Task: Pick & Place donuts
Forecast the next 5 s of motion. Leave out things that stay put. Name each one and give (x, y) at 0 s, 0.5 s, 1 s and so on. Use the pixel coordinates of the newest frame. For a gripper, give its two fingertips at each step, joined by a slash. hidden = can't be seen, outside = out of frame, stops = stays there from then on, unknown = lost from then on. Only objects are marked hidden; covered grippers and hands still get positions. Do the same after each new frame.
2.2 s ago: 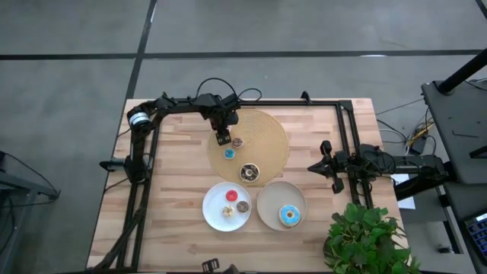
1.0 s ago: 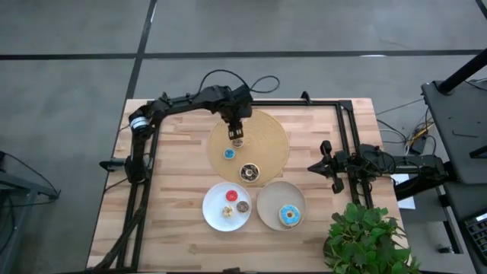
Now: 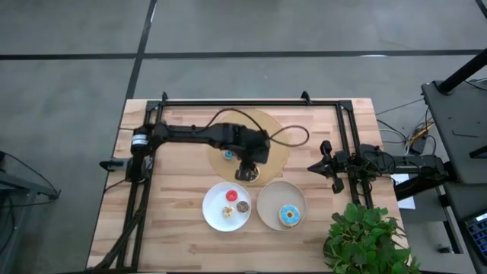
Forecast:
robot's left gripper: (258, 158)/(256, 164) (261, 185)/(257, 191) (267, 196)/(263, 203) (268, 199)/(264, 206) (270, 204)/(266, 210) (271, 205)/(268, 211) (272, 209)/(268, 215) (274, 214)/(270, 220) (271, 212)/(267, 218) (275, 207)/(271, 213) (277, 207)/(273, 213)

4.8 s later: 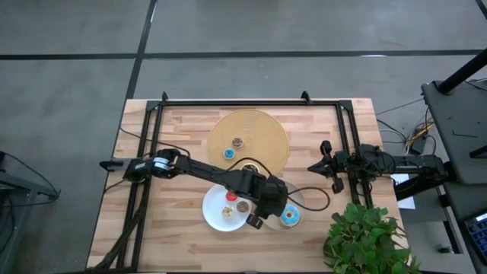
robot's left gripper: (277, 207)/(273, 213) (275, 208)/(271, 214) (275, 208)/(271, 214) (273, 210)/(270, 216) (270, 211)/(267, 217) (270, 211)/(267, 217) (270, 211)/(267, 217) (270, 211)/(267, 217) (271, 210)/(266, 219) (270, 208)/(264, 217) (271, 203)/(266, 212)

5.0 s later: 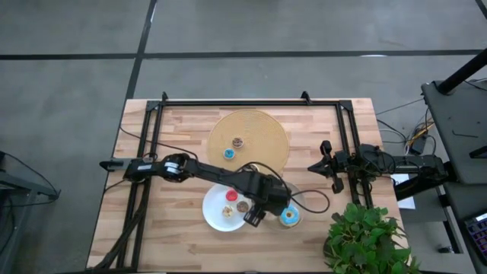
robot's left gripper: (271, 203)/(266, 212) (272, 194)/(266, 204) (273, 191)/(268, 200) (273, 187)/(269, 197) (267, 186)/(263, 195) (248, 173)/(244, 183) (244, 168)/(240, 177) (247, 169)/(241, 176) (249, 170)/(241, 176) stops

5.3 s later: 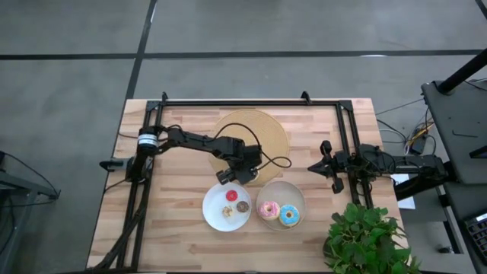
large chocolate sprinkled donut: (250, 173) (249, 173) (248, 173) (251, 172) (257, 170) (264, 173) (270, 180) (274, 184) (280, 188) (284, 191) (284, 193)
robot's left gripper: (250, 174)/(242, 178) (249, 174)/(243, 177) (248, 174)/(243, 177) (248, 174)/(244, 177) (253, 171)/(249, 174) (264, 174)/(259, 177) (268, 182)/(263, 185) (271, 185)/(266, 189) (279, 188)/(274, 192) (281, 196)/(276, 200) (282, 198)/(278, 202)

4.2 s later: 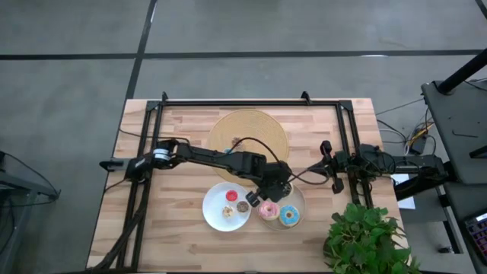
robot's left gripper: (281, 190)/(276, 195) (281, 198)/(276, 202) (286, 197)/(281, 201) (285, 197)/(280, 201) (285, 193)/(281, 197) (283, 192)/(279, 196) (283, 194)/(279, 198) (285, 192)/(278, 199) (283, 185)/(277, 193) (277, 183)/(271, 191) (262, 175)/(257, 184)

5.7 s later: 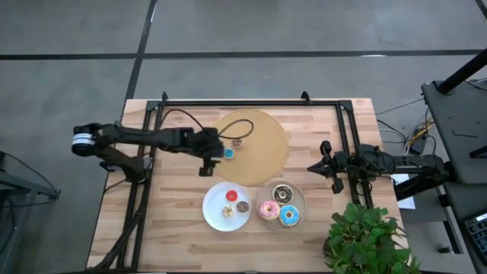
robot's left gripper: (224, 152)/(223, 161) (218, 144)/(218, 153) (218, 147)/(219, 156) (219, 146)/(221, 155) (219, 145)/(221, 156) (218, 142)/(220, 153) (221, 144)/(224, 155) (224, 147)/(225, 157) (230, 146)/(231, 157) stops

